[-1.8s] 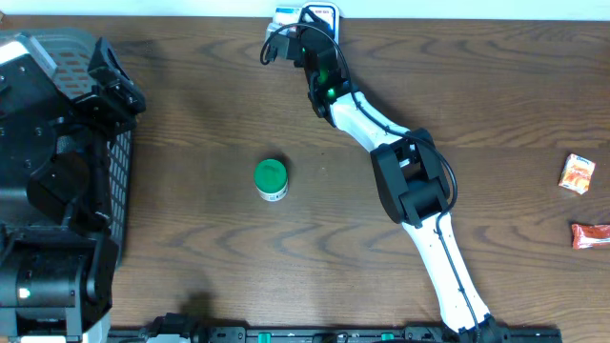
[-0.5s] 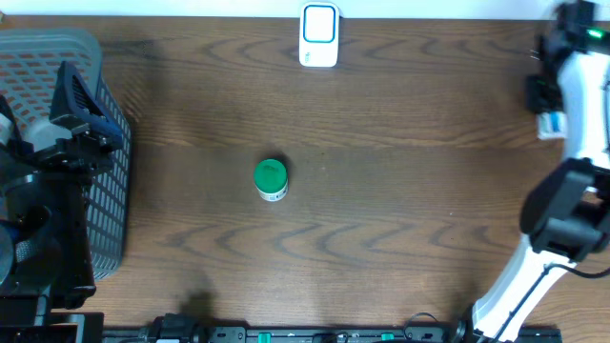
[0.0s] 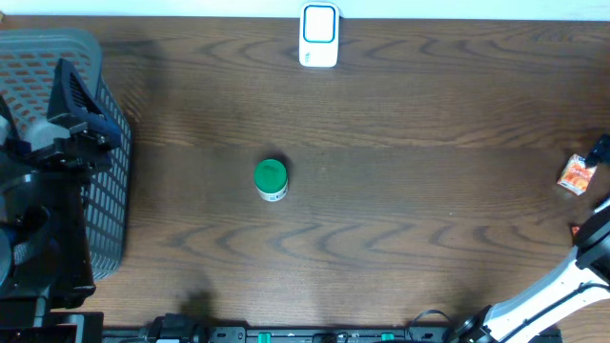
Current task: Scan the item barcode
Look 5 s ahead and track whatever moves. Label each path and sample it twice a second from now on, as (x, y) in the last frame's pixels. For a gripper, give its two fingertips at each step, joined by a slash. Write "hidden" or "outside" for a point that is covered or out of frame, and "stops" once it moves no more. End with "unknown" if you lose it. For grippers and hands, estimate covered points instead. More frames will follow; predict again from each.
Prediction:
white jar with green lid: (271, 180) (271, 180) (271, 180) (271, 180) (271, 180) (270, 181) (274, 188) (304, 156) (302, 152) (300, 148) (298, 146)
robot's left gripper: (0, 94)/(65, 65) outside/(62, 66) outside/(44, 86) outside/(44, 86) outside/(44, 86) outside/(44, 86) outside/(48, 88) (14, 127)/(89, 113) (7, 285)/(77, 263) (64, 276)/(109, 247) (78, 280)/(119, 250)
robot's right gripper: (597, 160)/outside (433, 63)/(472, 73) (263, 153)/(308, 146) (254, 175)/(299, 169) (246, 187)/(289, 182) (256, 189)/(283, 187) (261, 195)/(289, 192) (288, 159)/(317, 161) (295, 152)/(324, 154) (282, 145)/(311, 150) (278, 145)/(307, 151)

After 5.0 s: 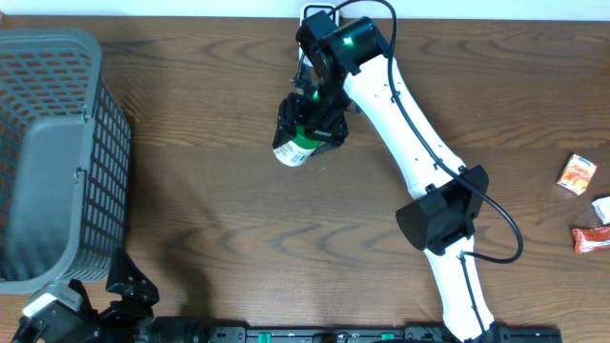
white jar with green lid: (298, 146) (309, 66) hidden hidden hidden hidden hidden (581, 106) (604, 143) (608, 165) (608, 168)
robot's right gripper: (278, 145)/(307, 151) (293, 59)/(322, 61) (307, 1)/(335, 2) outside (306, 13)/(332, 11) (314, 26)/(341, 22) (461, 33)/(496, 37) (579, 96)/outside (604, 143)/outside outside outside

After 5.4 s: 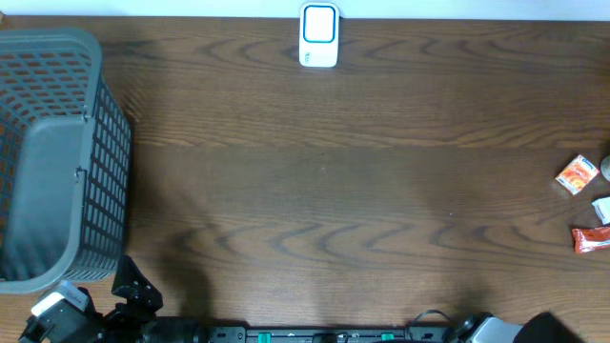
robot's right gripper: outside (534, 161)/outside (493, 229)/outside (552, 175)/outside (537, 123)/outside (493, 186)/(561, 193) (514, 151)/(582, 169) (482, 174)/(528, 190) (472, 187)/(522, 203) stops

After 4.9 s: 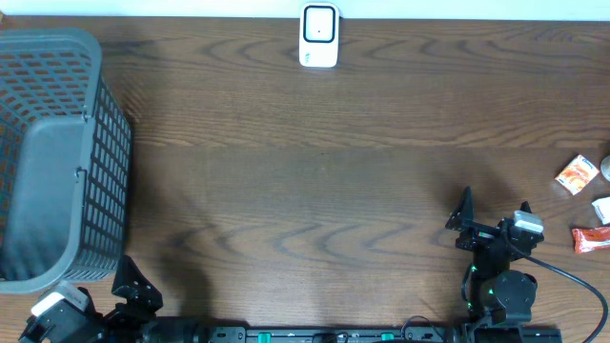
robot's left gripper: (84, 288)/(125, 258) (105, 224)/(146, 203) (150, 190)/(193, 184) (158, 197)/(201, 193) stops

